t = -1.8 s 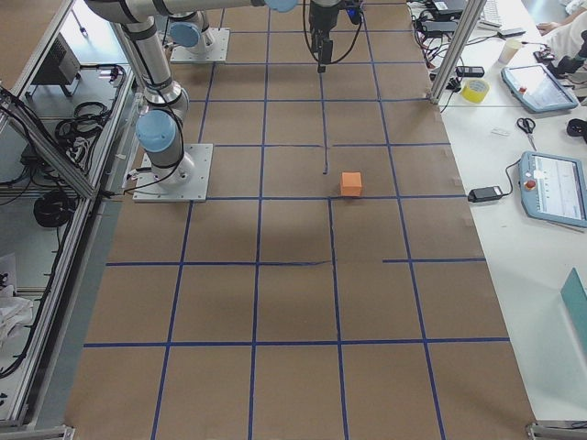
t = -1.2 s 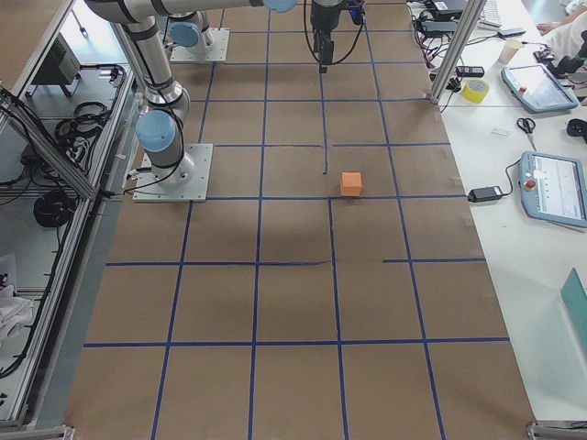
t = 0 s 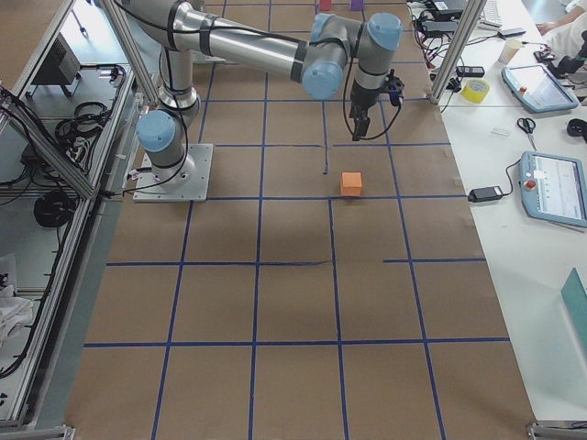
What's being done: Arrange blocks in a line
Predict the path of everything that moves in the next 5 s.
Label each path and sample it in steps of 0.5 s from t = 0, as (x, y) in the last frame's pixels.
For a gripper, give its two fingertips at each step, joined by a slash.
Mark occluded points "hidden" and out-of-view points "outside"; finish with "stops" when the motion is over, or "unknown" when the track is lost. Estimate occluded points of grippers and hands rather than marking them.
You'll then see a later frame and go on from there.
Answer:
orange block: (350, 184) (350, 184) (350, 184) (351, 183) (353, 180) (354, 139) (354, 93) (348, 87) (341, 83) stops
robot's right gripper: (353, 121)/(355, 143) (364, 158)/(367, 180) (356, 171)/(359, 192) (350, 175)/(353, 195) (351, 177)/(353, 190) (358, 142)/(359, 153) (355, 91)/(356, 102) (347, 77)/(347, 87) (340, 78)/(340, 87) stops

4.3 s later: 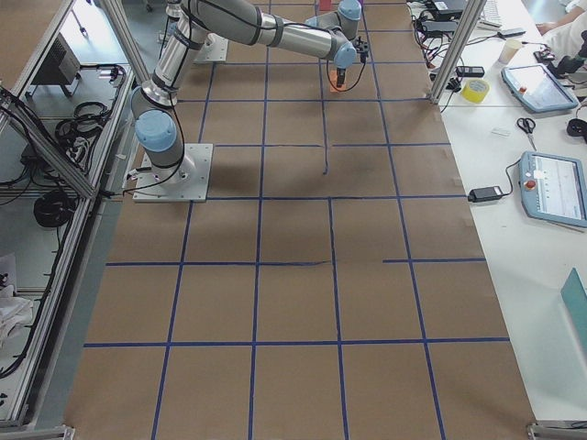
robot's left gripper: outside outside outside outside outside outside outside (330, 9)/(332, 21) (340, 34)/(344, 46) (347, 53)/(351, 65) (345, 72)/(348, 85)
robot's right gripper: (338, 79)/(338, 88) (338, 80)/(338, 89) (338, 81)/(339, 90) (337, 84)/(338, 93) (337, 86)/(338, 95) (339, 79)/(341, 94) (350, 78)/(350, 94) (340, 74)/(341, 92) (314, 48)/(315, 67) (308, 43)/(309, 61) (304, 45)/(305, 63)

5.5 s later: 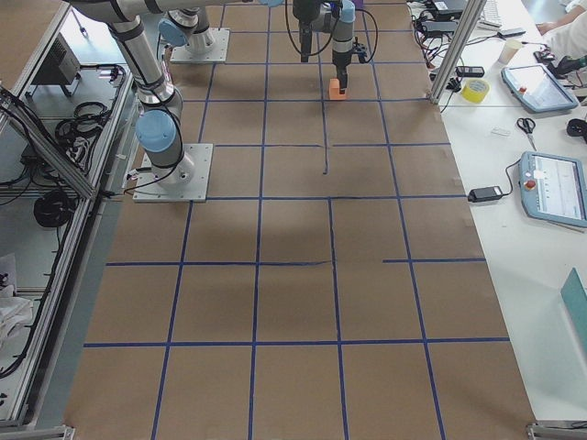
orange block: (338, 89) (338, 89) (338, 88) (339, 83) (349, 60) (356, 38) hidden hidden hidden hidden hidden
robot's left gripper: (341, 79)/(344, 92) (339, 83)/(342, 96) (339, 84)/(341, 94) (341, 83)/(342, 90) (351, 59)/(354, 67) (358, 27)/(360, 34) outside/(356, 5) outside stops

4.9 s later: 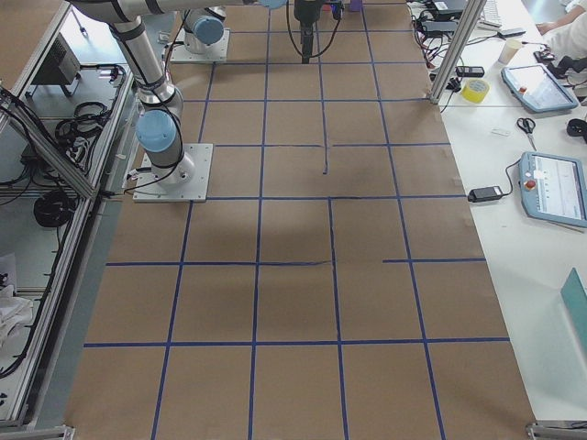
robot's left gripper: outside outside outside/(347, 4) outside/(347, 5) (343, 3)/(343, 8) (344, 1)/(345, 7) outside/(349, 2) outside outside outside outside

